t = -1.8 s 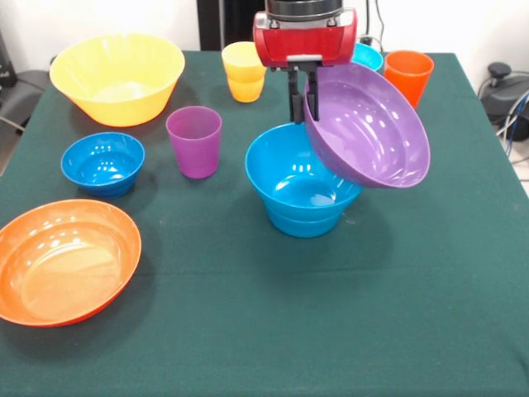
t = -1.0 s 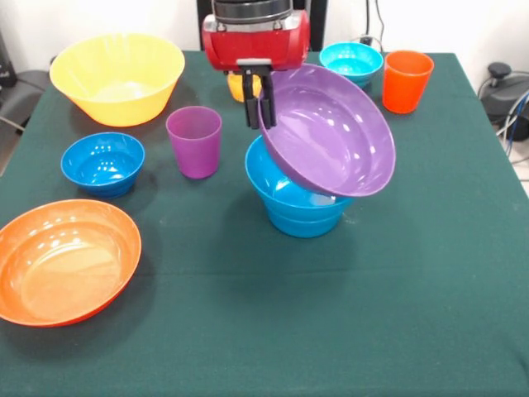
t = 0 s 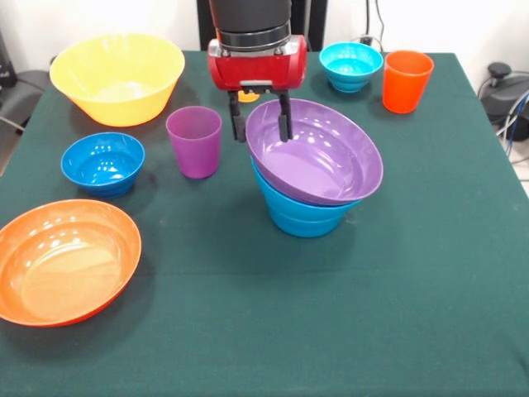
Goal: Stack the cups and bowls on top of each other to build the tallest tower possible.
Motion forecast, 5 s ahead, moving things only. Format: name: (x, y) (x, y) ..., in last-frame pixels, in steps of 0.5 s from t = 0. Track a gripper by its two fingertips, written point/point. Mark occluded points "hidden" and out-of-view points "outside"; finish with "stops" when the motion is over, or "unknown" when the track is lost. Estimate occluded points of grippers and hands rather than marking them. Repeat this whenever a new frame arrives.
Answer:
wide purple bowl: (313, 153) (315, 154) (316, 154) (316, 154) (309, 155) (308, 156) (308, 156) (308, 156) (306, 156) (301, 158) (299, 160)
gripper: (284, 140)/(251, 140) (286, 139)/(253, 140) (288, 139)/(254, 140) (288, 139)/(254, 140) (281, 137)/(246, 137) (266, 148)/(230, 148) (264, 152)/(229, 152) (266, 165)/(231, 165) (259, 174)/(226, 173) (248, 176)/(215, 176) (247, 178)/(214, 178)

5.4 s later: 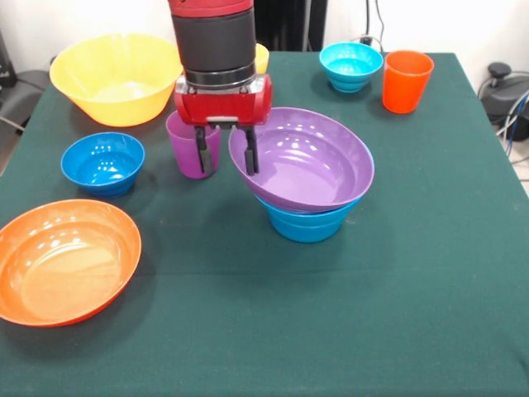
gripper: (250, 174)/(218, 174) (264, 148)/(231, 149) (272, 134)/(239, 135) (272, 131)/(239, 132) (273, 133)/(240, 134) (269, 133)/(236, 134) (266, 135)/(234, 136) (260, 140)/(228, 141) (248, 134)/(216, 134) stops

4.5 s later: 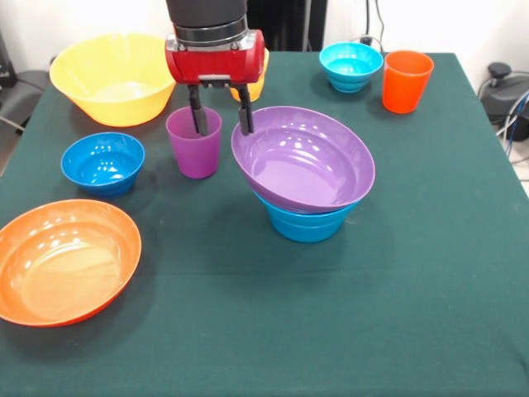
gripper: (246, 133)/(214, 133) (250, 135)/(217, 135) (248, 147)/(216, 147) (243, 159)/(212, 159) (252, 164)/(222, 165) (252, 166)/(222, 166) (252, 168)/(222, 168) (248, 162)/(217, 162) (238, 133)/(205, 133) (241, 111)/(206, 111) (234, 108)/(199, 108)

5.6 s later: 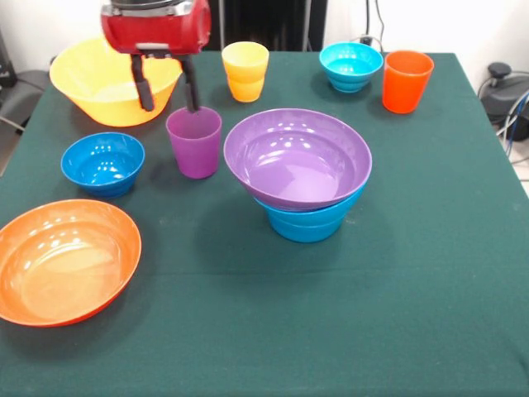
small dark blue bowl: (103, 164) (103, 164) (103, 164) (103, 164) (103, 164) (103, 164) (103, 164) (110, 163) (125, 162) (126, 162) (117, 163)
gripper: (184, 112)/(151, 111) (160, 127)/(128, 125) (172, 143)/(142, 142) (174, 150)/(144, 149) (164, 148)/(134, 147) (157, 147)/(127, 146) (167, 158)/(138, 157) (180, 171)/(152, 171) (187, 174)/(160, 174) (187, 174)/(160, 174) (180, 173)/(153, 173)

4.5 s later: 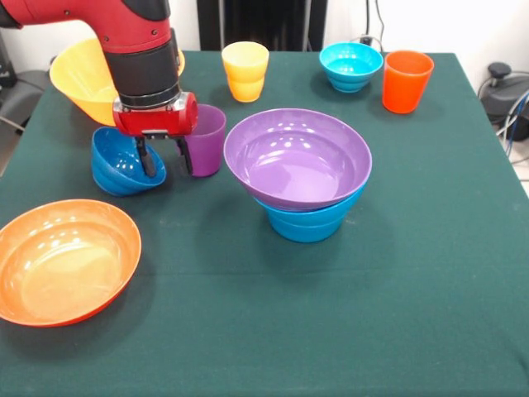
small dark blue bowl: (126, 162) (117, 163) (109, 162) (107, 164) (89, 167) (75, 169) (77, 163) (80, 109) (92, 46) (134, 10) (214, 6)
gripper: (187, 174)/(160, 174) (181, 173)/(154, 173) (165, 179)/(137, 178) (150, 186)/(122, 184) (132, 188)/(125, 187) (121, 188)/(117, 187) (108, 180)/(107, 180) (110, 120)/(110, 120) (122, 43)/(122, 43) (157, 10)/(157, 10) (260, 3)/(260, 3)

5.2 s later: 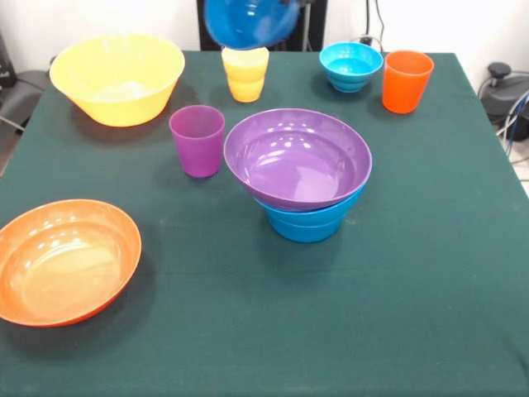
wide purple bowl: (298, 160) (298, 160) (298, 160) (298, 160) (298, 160) (294, 154) (283, 147) (293, 156) stops
large light blue bowl: (307, 186) (307, 186) (307, 186) (307, 186) (307, 186) (305, 184) (296, 180) (303, 185) stops
small dark blue bowl: (251, 7) (308, 31) (309, 51) (303, 72) (294, 89) (275, 112) (270, 115) (269, 104) (267, 76) (270, 73) (281, 89)
gripper: (300, 4)/(300, 4) (361, 30)/(361, 30) (356, 56)/(356, 56) (347, 80)/(347, 80) (336, 99)/(336, 99) (317, 121)/(317, 121) (310, 125)/(310, 125) (311, 112)/(311, 112) (303, 78)/(303, 78) (309, 80)/(309, 80) (319, 104)/(319, 104)

